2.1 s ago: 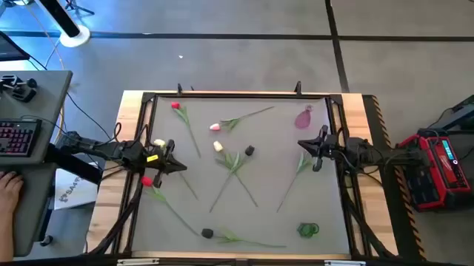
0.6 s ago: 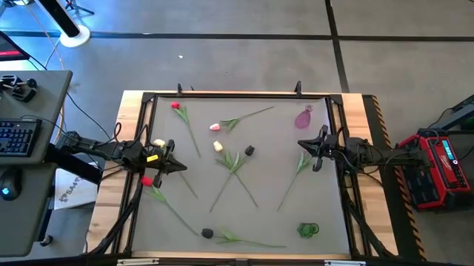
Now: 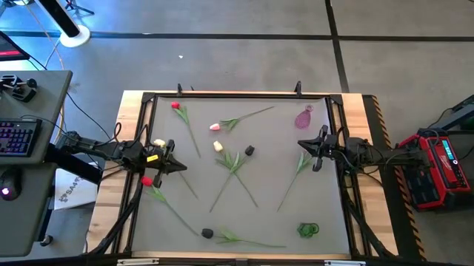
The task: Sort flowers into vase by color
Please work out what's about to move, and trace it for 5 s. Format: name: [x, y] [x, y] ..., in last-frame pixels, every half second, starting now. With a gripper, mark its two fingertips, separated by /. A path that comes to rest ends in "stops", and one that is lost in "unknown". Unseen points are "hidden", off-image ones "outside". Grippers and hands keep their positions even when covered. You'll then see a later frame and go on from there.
pink tulip: [296, 174] [296, 174] [296, 174] [296, 174] [296, 174] [296, 174] [296, 174] [300, 172] [300, 157] [290, 120] [311, 92]
robot's left gripper: [187, 169]/[187, 169] [186, 163]/[186, 163] [183, 154]/[183, 154] [191, 147]/[191, 147] [197, 150]/[197, 150] [198, 152]/[198, 152] [197, 151]/[197, 151] [197, 153]/[197, 153] [196, 148]/[196, 148] [196, 143]/[196, 143] [196, 139]/[196, 139]
robot's right gripper: [298, 142]/[298, 142] [298, 142]/[298, 142] [300, 138]/[300, 138] [301, 133]/[301, 133] [300, 135]/[302, 134] [301, 148]/[306, 148] [304, 153]/[310, 153] [306, 153]/[308, 153] [296, 144]/[296, 144] [295, 105]/[295, 105] [321, 75]/[321, 75]

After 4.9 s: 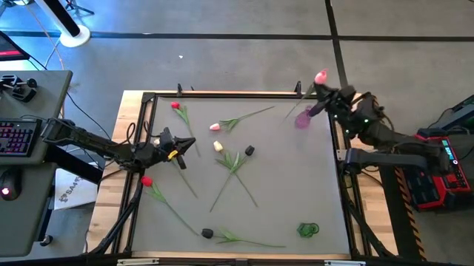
pink tulip: [306, 95] [329, 77] [329, 76] [325, 80] [322, 87] [317, 93] [312, 99] [306, 104] stops
robot's left gripper: [196, 140]/[196, 140] [195, 138]/[195, 138] [196, 138]/[196, 138] [196, 139]/[196, 139] [196, 139]/[196, 139] [197, 140]/[197, 140] [197, 141]/[198, 141] [203, 134]/[206, 138] [218, 123]/[220, 128] [221, 120]/[223, 124] [223, 121]/[223, 124]
robot's right gripper: [315, 80]/[315, 80] [342, 61]/[342, 61] [339, 64]/[339, 64] [336, 61]/[336, 61] [332, 68]/[332, 68] [317, 83]/[322, 81] [316, 97]/[325, 93] [304, 121]/[311, 115] [297, 134]/[304, 127] [291, 144]/[298, 136] [290, 143]/[296, 135]

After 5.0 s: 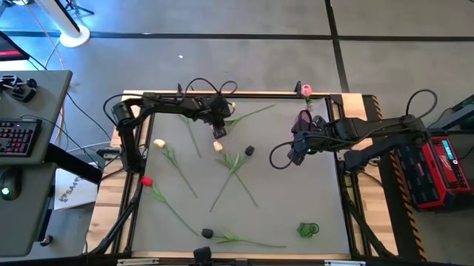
pink tulip: [240, 119] [240, 119] [242, 122] [244, 125] [247, 128] [258, 150] [265, 160] [268, 159] [271, 159] [271, 153] [270, 143]
robot's left gripper: [223, 121]/[223, 124] [224, 123]/[224, 127] [223, 124]/[224, 127] [222, 128]/[222, 129] [226, 127]/[226, 127] [240, 141]/[240, 141] [248, 147]/[248, 147] [251, 149]/[251, 149] [251, 149]/[251, 149] [250, 143]/[250, 148] [242, 144]/[243, 151]
robot's right gripper: [290, 143]/[296, 135] [290, 143]/[296, 135] [284, 141]/[291, 133] [285, 137]/[291, 129] [287, 148]/[293, 139] [277, 173]/[280, 164] [262, 161]/[265, 153] [256, 160]/[259, 152] [257, 157]/[257, 156] [256, 149]/[256, 149] [260, 137]/[260, 137]

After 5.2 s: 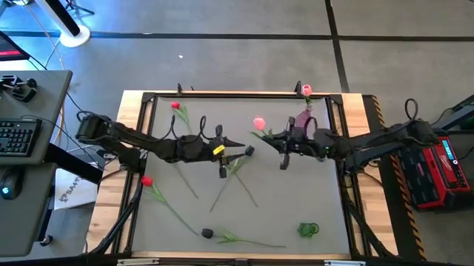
pink tulip: [270, 140] [275, 143] [267, 146] [267, 147] [268, 144] [268, 141] [275, 133] [307, 108] [331, 90] [332, 85] [324, 86]
robot's left gripper: [246, 146]/[247, 154] [269, 152]/[269, 159] [277, 147]/[277, 155] [277, 151]/[277, 152] [271, 149]/[271, 149] [271, 151]/[271, 151] [269, 148]/[269, 150] [261, 140]/[261, 143] [261, 139]/[261, 142] [264, 136]/[264, 138] [264, 135]/[264, 138]
robot's right gripper: [262, 138]/[262, 138] [268, 141]/[268, 141] [263, 146]/[263, 146] [263, 146]/[263, 146] [269, 151]/[270, 142] [265, 149]/[266, 143] [270, 139]/[270, 139] [305, 108]/[305, 108] [336, 89]/[336, 89] [327, 84]/[327, 84] [322, 84]/[322, 84]

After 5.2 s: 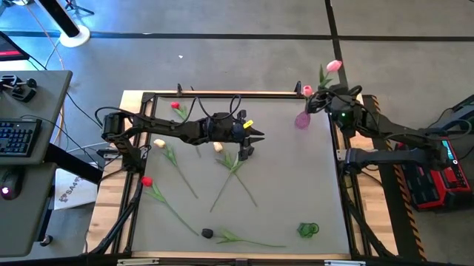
pink tulip: [321, 86] [311, 100] stops
black tulip: [232, 174] [232, 174] [232, 174] [232, 174] [232, 174] [232, 174] [231, 174] [232, 174] [232, 172] [235, 161] [249, 146]
robot's left gripper: [264, 135]/[264, 138] [263, 134]/[263, 137] [247, 131]/[248, 134] [236, 146]/[236, 148] [244, 151]/[245, 154] [246, 155]/[248, 159] [245, 153]/[247, 158] [243, 151]/[245, 156] [245, 155]/[246, 159] [250, 152]/[250, 153] [266, 131]/[266, 131]
robot's right gripper: [318, 87]/[319, 86] [317, 85]/[327, 83] [302, 115]/[308, 108] [288, 147]/[290, 138] [282, 151]/[286, 144] [281, 149]/[286, 142] [281, 149]/[286, 142] [281, 149]/[286, 142] [281, 149]/[285, 142] [282, 148]/[285, 143] [279, 155]/[281, 150]

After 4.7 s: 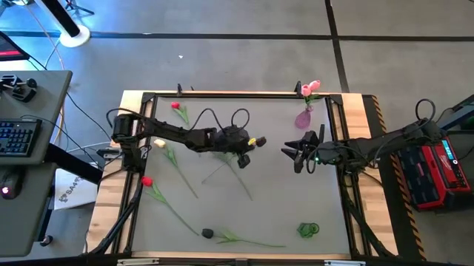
black tulip: [236, 157] [257, 139] [261, 147] [261, 147] [262, 149] [282, 133] [319, 107] [334, 97] [330, 95] [320, 98] [314, 105]
robot's left gripper: [254, 147]/[254, 147] [269, 130]/[269, 130] [271, 143]/[271, 143] [271, 144]/[271, 144] [271, 145]/[271, 145] [270, 139]/[270, 142] [268, 136]/[268, 139] [267, 133]/[268, 135] stops
robot's right gripper: [281, 149]/[284, 144] [274, 154]/[276, 148] [261, 157]/[262, 150] [251, 150]/[253, 143] [253, 150]/[253, 149] [277, 132]/[277, 132] [323, 98]/[323, 98] [335, 91]/[335, 91] [329, 90]/[329, 90] [320, 90]/[320, 90] [310, 96]/[320, 92]

